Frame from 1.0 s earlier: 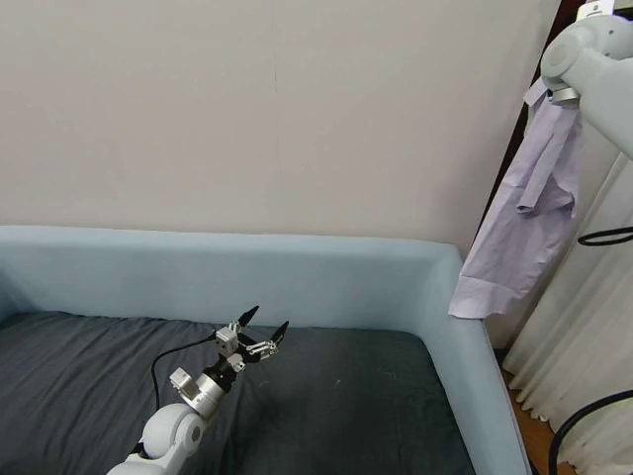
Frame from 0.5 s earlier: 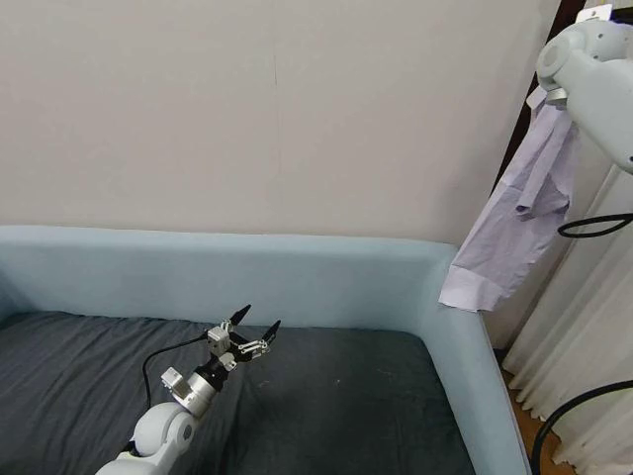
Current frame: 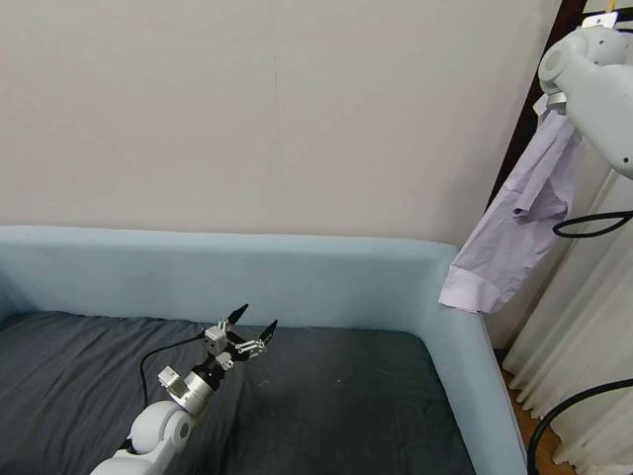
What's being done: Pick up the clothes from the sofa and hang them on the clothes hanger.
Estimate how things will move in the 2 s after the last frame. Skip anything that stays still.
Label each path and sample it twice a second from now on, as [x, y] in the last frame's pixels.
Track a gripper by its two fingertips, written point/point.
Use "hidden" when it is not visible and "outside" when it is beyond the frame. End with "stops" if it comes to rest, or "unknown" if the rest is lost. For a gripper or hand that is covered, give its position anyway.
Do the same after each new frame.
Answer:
yellow clothes hanger: [584, 69] [581, 77] [571, 76] stops
robot's left gripper: [247, 307]/[274, 321] [253, 309]/[280, 323] [254, 317]/[282, 328] [209, 332]/[249, 333] [206, 378]/[250, 374]
robot's right gripper: [588, 103]/[586, 103] [584, 101]/[567, 102] [540, 144]/[499, 143] [463, 276]/[426, 282] [491, 350]/[445, 352]

